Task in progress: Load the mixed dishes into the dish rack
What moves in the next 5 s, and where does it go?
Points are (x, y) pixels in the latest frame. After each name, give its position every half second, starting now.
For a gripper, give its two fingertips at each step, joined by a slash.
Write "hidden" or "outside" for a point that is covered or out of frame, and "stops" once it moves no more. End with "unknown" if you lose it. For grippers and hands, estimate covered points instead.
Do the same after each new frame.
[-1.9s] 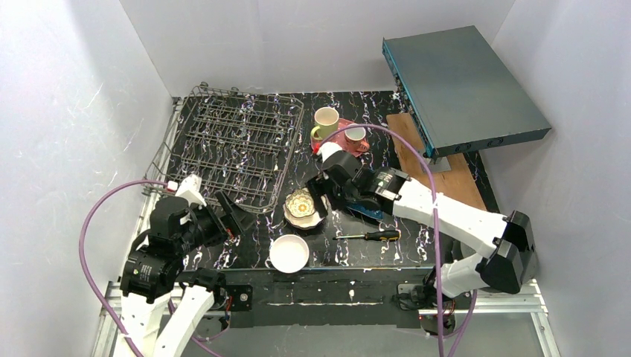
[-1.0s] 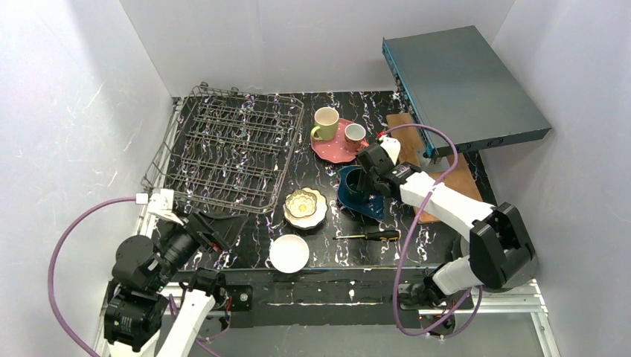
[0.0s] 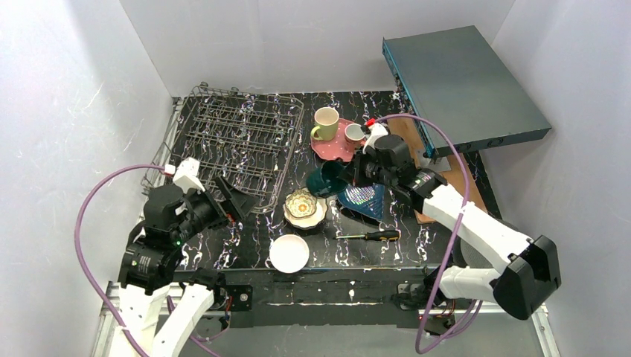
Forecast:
dark green mug: (328, 178) (295, 198) (300, 206) (289, 205) (287, 208) (280, 205) (270, 202) (260, 201) (253, 193) (252, 172) (250, 182)
robot's left gripper: (237, 204)/(259, 198) (262, 197)/(273, 190) (273, 190)/(274, 183) (272, 192)/(272, 187) (270, 195)/(270, 192) (268, 184)/(267, 183) (264, 184)/(264, 183) (251, 183)/(252, 182) (243, 157)/(245, 156) (248, 164)/(250, 163) (250, 176)/(251, 175)
robot's right gripper: (340, 174)/(341, 174) (300, 188)/(300, 188) (298, 198)/(298, 198) (285, 195)/(284, 194) (281, 194)/(281, 194) (272, 191)/(272, 191) (273, 192)/(269, 184) (308, 162)/(326, 159) (331, 176)/(353, 169) (332, 180)/(353, 173) (331, 182)/(352, 174)

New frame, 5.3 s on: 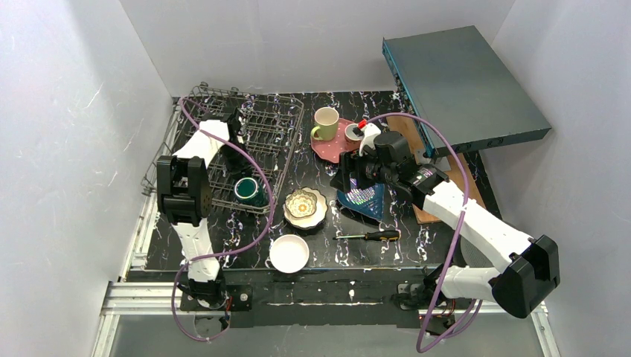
white cup: (289, 253) (289, 253) (289, 253) (289, 253) (288, 253) (286, 254) (286, 255) (280, 248) (284, 213) (276, 214) (274, 213)
robot's left gripper: (249, 184)/(251, 183) (243, 191)/(257, 186) (226, 178)/(248, 172) (241, 211)/(260, 201) (242, 228)/(260, 219) (235, 234)/(255, 225) (239, 235)/(259, 225) (258, 223)/(270, 211) stops
robot's right gripper: (331, 182)/(351, 175) (330, 184)/(350, 176) (326, 190)/(346, 183) (302, 223)/(321, 217) (300, 251)/(314, 247) (303, 250)/(312, 247) (304, 249)/(304, 249) (291, 227)/(292, 227) (284, 215)/(284, 214) stops

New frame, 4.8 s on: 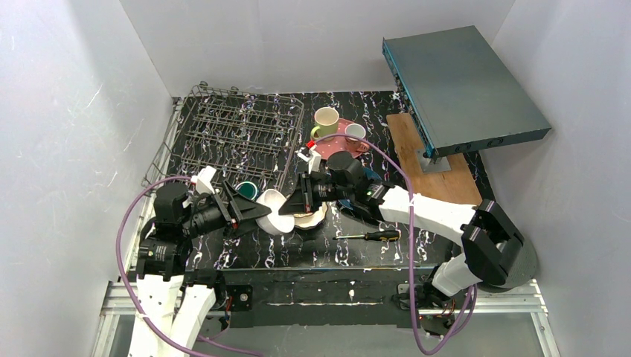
white cup: (274, 212) (272, 216) (266, 218) (250, 212) (226, 185) (214, 175) (218, 188) (221, 188) (221, 188) (223, 189) (228, 187)
robot's left gripper: (264, 219)/(270, 211) (260, 222)/(268, 215) (256, 224)/(265, 216) (233, 212)/(248, 204) (211, 170)/(229, 165) (209, 172)/(227, 171) (217, 185)/(234, 185) (218, 184)/(235, 185) (211, 188)/(236, 188) (218, 183)/(245, 182) (215, 178)/(245, 172)
robot's right gripper: (279, 211)/(280, 211) (279, 216)/(279, 216) (273, 216)/(281, 213) (294, 196)/(312, 192) (306, 194)/(325, 190) (311, 193)/(330, 188) (309, 196)/(329, 191) (309, 197)/(328, 192) (309, 197)/(328, 193) (310, 199)/(329, 195) (312, 203)/(331, 198)

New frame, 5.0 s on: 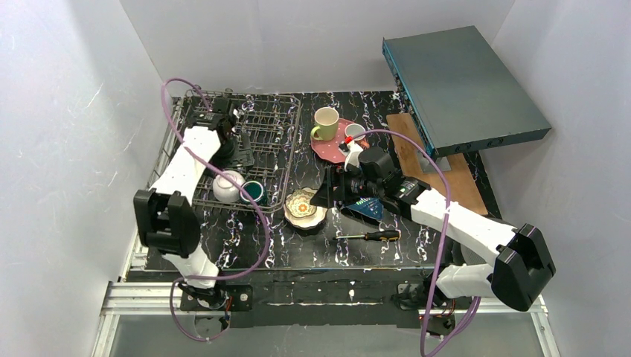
small floral patterned dish: (302, 204) (302, 204) (302, 204) (302, 204) (301, 207) (300, 202) (285, 204) (282, 207) (278, 211) (267, 212) (232, 191)
robot's left gripper: (218, 176)/(246, 173) (229, 208)/(255, 199) (239, 230)/(262, 220) (236, 236)/(259, 225) (250, 228)/(268, 216) (267, 220)/(278, 206) (275, 219)/(284, 208) (276, 216)/(281, 209) (274, 219)/(279, 213) (270, 219)/(276, 214) (246, 202)/(257, 197)
robot's right gripper: (311, 200)/(330, 196) (306, 215)/(328, 205) (303, 205)/(321, 199) (307, 211)/(319, 208) (316, 207)/(318, 207) (306, 200)/(308, 200) (287, 205)/(288, 204) (284, 209)/(285, 209) (284, 212)/(286, 211) (281, 215)/(292, 209) (301, 198)/(318, 194)

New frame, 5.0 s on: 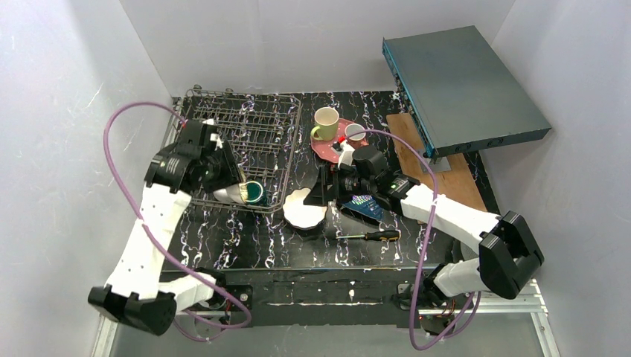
dark green mug: (252, 192) (252, 192) (252, 192) (252, 192) (252, 192) (252, 193) (251, 193) (237, 199) (232, 201) stops
small floral patterned dish: (235, 192) (200, 179) (200, 184) (201, 187) (202, 189) (202, 189) (202, 189) (200, 189) (196, 185) hidden hidden
robot's left gripper: (230, 183)/(242, 180) (193, 171)/(205, 171) (190, 179)/(201, 180) (194, 186)/(205, 188) (188, 190)/(212, 192) (184, 183)/(212, 184) (192, 190)/(211, 190) (186, 189)/(210, 187) (204, 177)/(230, 171) (223, 163)/(252, 163) (220, 159)/(251, 162)
robot's right gripper: (304, 201)/(322, 198) (309, 205)/(328, 202) (311, 207)/(330, 204) (309, 207)/(328, 205) (310, 209)/(329, 207) (310, 209)/(329, 207) (308, 210)/(327, 209) (308, 211)/(326, 209) (306, 211)/(327, 207) (312, 219)/(337, 211) (317, 213)/(334, 210)

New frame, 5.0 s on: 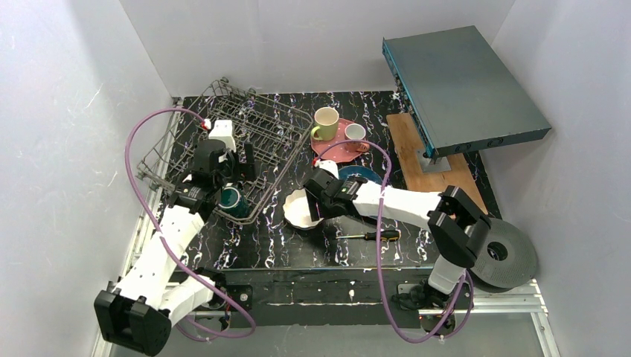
white scalloped bowl: (305, 210) (305, 210) (299, 214) (304, 211) (310, 207) (309, 207) (309, 207) (308, 205) (301, 192) (276, 164) (236, 134)
robot's left gripper: (223, 161)/(253, 163) (219, 158)/(250, 160) (222, 167)/(253, 167) (255, 199)/(276, 194) (282, 208)/(293, 202) (291, 211)/(296, 206) (292, 210)/(297, 205) (293, 205)/(299, 200) (287, 186)/(296, 181) (252, 135)/(266, 134) (227, 110)/(240, 113)
robot's right gripper: (316, 214)/(337, 210) (319, 212)/(333, 210) (319, 208)/(319, 208) (327, 210)/(328, 209) (320, 201)/(321, 201) (318, 201)/(319, 201) (319, 202)/(319, 202) (314, 199)/(325, 196) (325, 185)/(345, 181) (332, 184)/(354, 180) (333, 187)/(355, 184)

